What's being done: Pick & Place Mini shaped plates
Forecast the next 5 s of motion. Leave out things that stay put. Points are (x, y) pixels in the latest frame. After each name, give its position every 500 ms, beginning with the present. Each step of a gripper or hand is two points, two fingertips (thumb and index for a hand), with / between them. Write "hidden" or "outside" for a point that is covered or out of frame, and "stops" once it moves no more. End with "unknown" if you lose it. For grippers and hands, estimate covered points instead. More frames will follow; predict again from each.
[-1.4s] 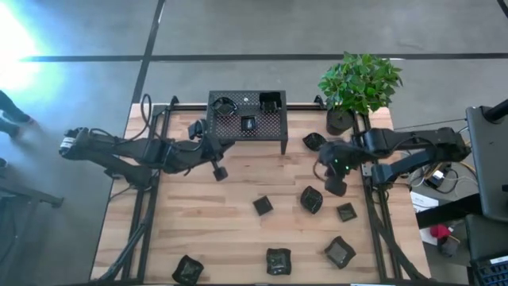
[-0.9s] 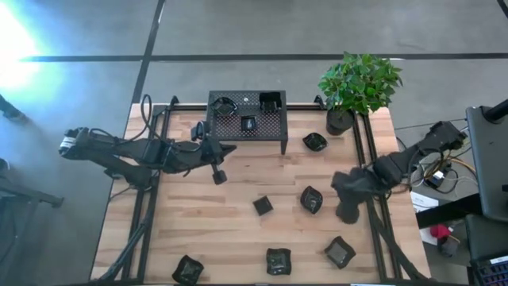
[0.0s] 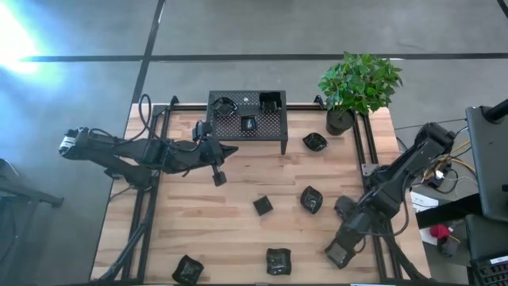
black wavy square plate: (340, 252) (340, 252) (340, 252) (338, 250) (335, 246) (328, 236) (307, 198) (289, 157) (280, 133) (276, 120) (272, 107)
robot's right gripper: (350, 229)/(350, 228) (345, 242)/(348, 236) (346, 243)/(349, 238) (343, 246)/(345, 242) (344, 244)/(344, 244) (334, 222)/(334, 222) (311, 187)/(311, 187) (292, 144)/(292, 144) (276, 109)/(276, 109) (276, 94)/(276, 94) (274, 91)/(274, 91)

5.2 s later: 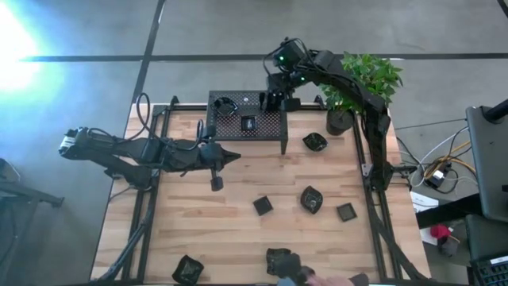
human hand: (308, 283)/(304, 273) (307, 281)/(300, 270) (306, 279)/(297, 267) (305, 278)/(294, 263) (302, 278)/(289, 260) (299, 278)/(286, 259) (298, 279)/(285, 262) outside outside outside outside
robot's left gripper: (240, 156)/(241, 157) (236, 141)/(236, 142) (236, 140)/(236, 141) (236, 140)/(236, 141) (236, 140)/(236, 141) (236, 140)/(236, 140) (236, 141)/(236, 141) (236, 140)/(236, 141) (235, 141)/(235, 141) (232, 160)/(232, 160) (223, 194)/(223, 194)
robot's right gripper: (273, 91)/(273, 91) (271, 96)/(270, 96) (270, 95)/(270, 95) (270, 94)/(269, 92) (264, 89)/(263, 85) (260, 90)/(259, 87) (259, 97)/(259, 94) (267, 97)/(267, 94) (279, 117)/(278, 114) (280, 147)/(280, 147) (280, 179)/(280, 179)

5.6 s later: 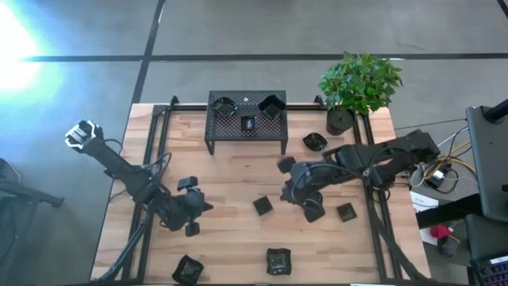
black wavy square plate: (187, 270) (187, 270) (187, 270) (187, 270) (187, 270) (188, 270) (188, 271) (190, 270) (195, 265) (203, 254) (212, 242)
robot's left gripper: (212, 208)/(212, 208) (205, 213)/(205, 213) (205, 210)/(205, 214) (199, 221)/(198, 226) (193, 245)/(192, 249) (194, 258)/(192, 263) (192, 256)/(189, 261) (193, 255)/(191, 260) (194, 258)/(194, 258) (198, 253)/(198, 253) (206, 233)/(206, 233)

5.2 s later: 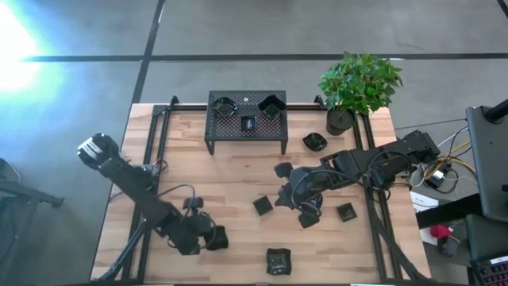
black wavy square plate: (215, 238) (223, 225) (230, 210) (236, 194) (238, 183) (241, 179) (246, 180) (251, 182) (252, 183) (252, 184) (253, 169)
robot's left gripper: (209, 228)/(209, 228) (214, 219)/(214, 219) (220, 200)/(220, 200) (226, 188)/(226, 188) (228, 177)/(228, 177) (234, 173)/(234, 173) (243, 176)/(243, 176) (245, 178)/(245, 178) (246, 179)/(246, 179) (246, 179)/(246, 179) (245, 174)/(245, 178)
robot's right gripper: (276, 205)/(276, 205) (275, 202)/(275, 202) (270, 188)/(270, 188) (262, 190)/(262, 187) (251, 188)/(250, 182) (247, 184)/(246, 179) (250, 184)/(250, 178) (253, 184)/(253, 178) (255, 178)/(255, 176) stops

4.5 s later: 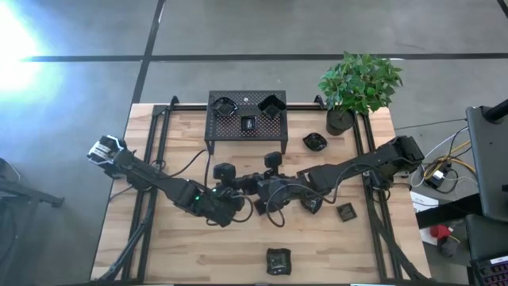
black wavy square plate: (252, 184) (253, 169) (254, 154) (259, 128) (265, 100) (269, 100) (269, 102) (270, 103) stops
robot's left gripper: (246, 179)/(246, 179) (245, 174)/(245, 178) (240, 171)/(242, 176) (227, 156)/(229, 161) (222, 151)/(225, 157) (221, 151)/(224, 157) (221, 151)/(224, 157) (221, 151)/(224, 157) (221, 151)/(224, 157) (221, 151)/(224, 157) (231, 176)/(232, 182)
robot's right gripper: (255, 177)/(255, 177) (256, 175)/(256, 175) (261, 151)/(261, 151) (276, 101)/(276, 101) (281, 96)/(281, 96) (282, 101)/(282, 101) (281, 102)/(281, 102) (280, 103)/(283, 102) (279, 100)/(283, 99) (268, 121)/(268, 121) (282, 159)/(282, 159)

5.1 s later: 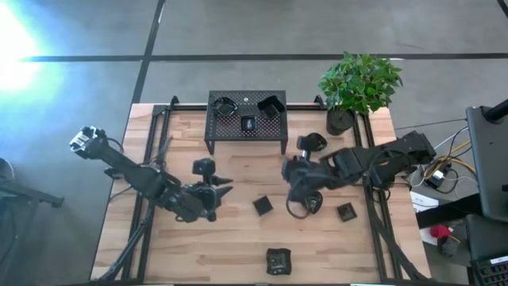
small black square plate: (263, 206) (263, 206) (263, 206) (263, 206) (264, 207) (264, 207) (264, 207) (264, 207) (264, 207) (262, 205) (255, 180)
robot's left gripper: (233, 180)/(233, 186) (245, 193)/(246, 198) (256, 196)/(257, 201) (258, 194)/(260, 199) (259, 197)/(260, 202) (259, 198)/(261, 203) (259, 198)/(261, 203) (259, 199)/(261, 203) (260, 201)/(260, 201) (260, 199)/(260, 199) (247, 177)/(247, 177)
robot's right gripper: (285, 165)/(285, 165) (288, 182)/(288, 182) stops

